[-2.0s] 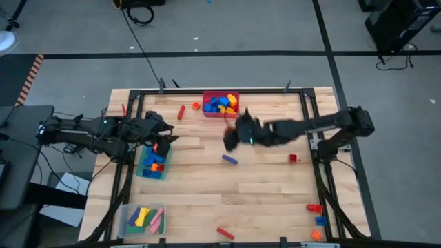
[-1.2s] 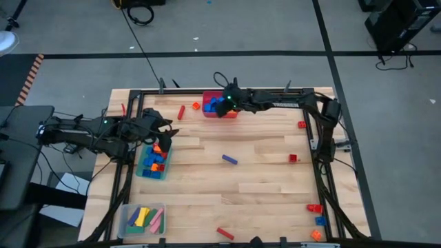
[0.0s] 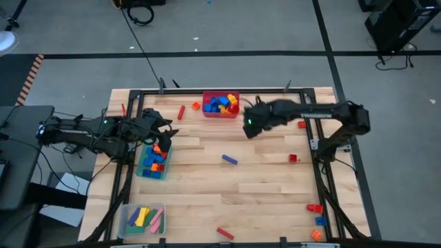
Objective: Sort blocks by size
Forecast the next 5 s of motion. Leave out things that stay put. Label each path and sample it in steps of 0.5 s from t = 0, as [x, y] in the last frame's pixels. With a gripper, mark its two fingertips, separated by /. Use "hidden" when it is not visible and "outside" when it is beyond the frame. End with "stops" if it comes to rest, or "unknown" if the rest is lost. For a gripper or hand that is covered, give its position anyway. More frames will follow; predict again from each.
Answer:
dark blue long block: [229, 159] [229, 159] [229, 159] [229, 159] hidden hidden hidden [161, 194] hidden hidden hidden
robot's left gripper: [173, 122]/[179, 130] [173, 122]/[179, 130] [197, 130]/[200, 140] [221, 150]/[220, 159] [235, 155]/[232, 163] [229, 159]/[229, 162] [210, 153]/[210, 156] [172, 177]/[173, 179] [149, 208]/[151, 210] [145, 216]/[148, 220] [149, 207]/[154, 211]
robot's right gripper: [256, 126]/[264, 123] [271, 151]/[282, 149] [269, 157]/[281, 155] [269, 160]/[280, 157] [270, 163]/[280, 158] [270, 162]/[280, 157] [271, 162]/[280, 156] [267, 163]/[277, 158] [263, 166]/[272, 161] [259, 167]/[268, 162] [259, 167]/[268, 162]

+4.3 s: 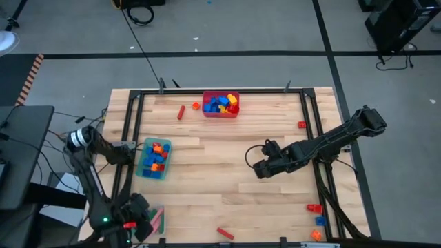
red long block: [181, 112] [181, 112] [181, 112] [181, 112] [181, 112] [181, 112] [180, 111] hidden hidden [152, 201] [145, 218]
robot's left gripper: [143, 213]/[146, 217] [146, 214]/[149, 218] [156, 181]/[164, 185] [167, 140]/[177, 144] [177, 108]/[186, 111] [177, 113]/[186, 116] [179, 115]/[182, 116] [175, 117]/[177, 118] [166, 148]/[168, 150] [150, 205]/[152, 206] [142, 220]/[145, 223]
robot's right gripper: [261, 166]/[270, 162] [259, 167]/[268, 162] [258, 169]/[265, 162] [257, 167]/[264, 159] [254, 161]/[261, 154] [250, 154]/[258, 149] [249, 152]/[257, 147] [249, 154]/[257, 149] [249, 156]/[257, 150] [246, 158]/[253, 152] [245, 160]/[251, 153]

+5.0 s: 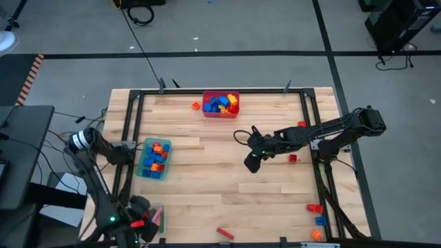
red long block: [145, 218] [149, 222] [152, 225] hidden hidden [152, 226] stops
robot's left gripper: [142, 220]/[145, 223] [141, 223]/[146, 226] [138, 225]/[145, 230] [148, 216]/[154, 223] [171, 177]/[175, 185] [183, 149]/[186, 156] [187, 136]/[189, 143] [192, 131]/[195, 138] [193, 131]/[197, 137] [202, 126]/[206, 131] [215, 112]/[218, 118]
robot's right gripper: [245, 160]/[251, 153] [246, 163]/[251, 156] [247, 166]/[251, 157] [246, 168]/[249, 159] [238, 153]/[242, 143] [265, 133]/[268, 122] [290, 126]/[293, 114] [302, 130]/[303, 119] [301, 129]/[301, 118] [301, 133]/[301, 126] [301, 133]/[301, 127]

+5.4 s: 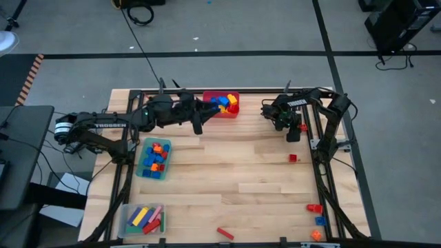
small red block: [302, 128] [298, 130] [286, 131] [271, 129] [257, 125] [249, 110] [245, 102] [245, 102] [244, 103] [242, 105] hidden
robot's left gripper: [217, 104]/[219, 110] [217, 103]/[219, 109] [217, 103]/[219, 109] [217, 103]/[219, 109] [217, 103]/[220, 110] [215, 102]/[219, 112] [232, 99]/[238, 115] [242, 96]/[250, 111] [246, 100]/[249, 107] [246, 101]/[248, 106] [233, 101]/[236, 106]
robot's right gripper: [300, 134]/[301, 128] [295, 135]/[297, 129] [281, 134]/[285, 129] [261, 131]/[264, 127] [255, 127]/[258, 123] [247, 108]/[250, 103] [244, 101]/[247, 97] [243, 102]/[246, 98] [243, 103]/[246, 98] [243, 103]/[246, 98] [253, 103]/[258, 96]

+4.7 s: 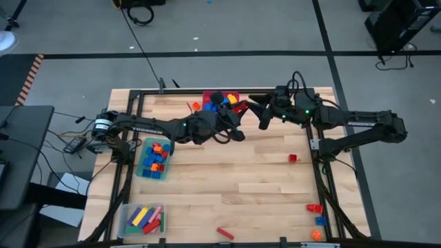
small red block: [242, 105] hidden hidden hidden hidden hidden hidden [161, 163] [161, 163] [161, 163] hidden
robot's left gripper: [244, 101]/[247, 106] [219, 108]/[222, 113] [175, 144]/[179, 147] [161, 154]/[166, 157] [161, 152]/[167, 155] [178, 144]/[184, 147] [188, 144]/[193, 148] [188, 142]/[193, 147] [189, 142]/[194, 146] [194, 145]/[200, 149] [196, 150]/[201, 154]
robot's right gripper: [245, 102]/[248, 96] [258, 110]/[263, 103] [254, 117]/[260, 110] [253, 120]/[258, 113] [257, 131]/[262, 125] [284, 159]/[292, 154] [289, 163]/[297, 158] [297, 179]/[304, 172] [309, 202]/[314, 192] [307, 213]/[310, 202] [313, 218]/[315, 204]

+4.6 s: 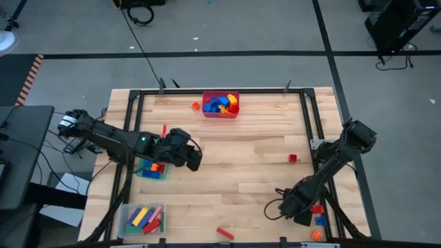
medium red studded block: [315, 208] hidden hidden hidden hidden [260, 172] [218, 133] [208, 101] [208, 107] stops
robot's left gripper: [195, 147]/[200, 151] [196, 150]/[201, 154] [196, 150]/[201, 154] [196, 150]/[201, 154] [196, 150]/[201, 154] [201, 149]/[204, 156] [195, 146]/[197, 154] [187, 143]/[189, 151] [186, 143]/[188, 151] [192, 147]/[194, 155] [208, 164]/[209, 172]
robot's right gripper: [309, 214]/[311, 203] [314, 218]/[316, 204] [316, 217]/[315, 203] [319, 214]/[318, 205] [296, 203]/[297, 197] [258, 176]/[261, 171] [215, 138]/[219, 134] [208, 105]/[213, 103] [210, 104]/[219, 101] [230, 132]/[237, 123] [253, 170]/[259, 160]

